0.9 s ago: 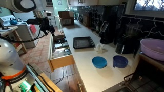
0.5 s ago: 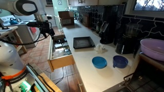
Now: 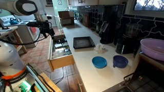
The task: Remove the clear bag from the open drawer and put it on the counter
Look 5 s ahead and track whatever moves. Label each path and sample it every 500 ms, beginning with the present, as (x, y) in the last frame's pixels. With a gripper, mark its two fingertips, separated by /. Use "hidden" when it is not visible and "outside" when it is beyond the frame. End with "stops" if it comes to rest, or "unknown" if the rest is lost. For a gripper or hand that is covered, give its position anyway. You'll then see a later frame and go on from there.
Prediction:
clear plastic bag: (58, 53) (58, 53) (58, 53) (58, 53) (58, 53) (58, 53) (58, 53) (58, 53) (59, 53) (59, 51) (57, 44)
gripper: (53, 39)/(47, 38) (55, 38)/(48, 37) (56, 43)/(51, 42) (57, 46)/(53, 44) (59, 46)/(55, 44) (62, 49)/(59, 47) (64, 51)/(61, 49) (64, 51)/(62, 50) (63, 51)/(63, 51) (62, 45)/(62, 45) (57, 38)/(57, 38)

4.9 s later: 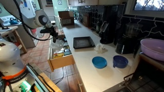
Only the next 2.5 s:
clear plastic bag: (57, 45) (60, 36) (64, 26) (67, 28) (70, 31) (72, 34)
gripper: (58, 39)/(57, 39) (59, 28)/(59, 28) (64, 19)/(64, 19) (70, 20)/(70, 20) (73, 26)/(73, 26) (74, 25)/(71, 26)

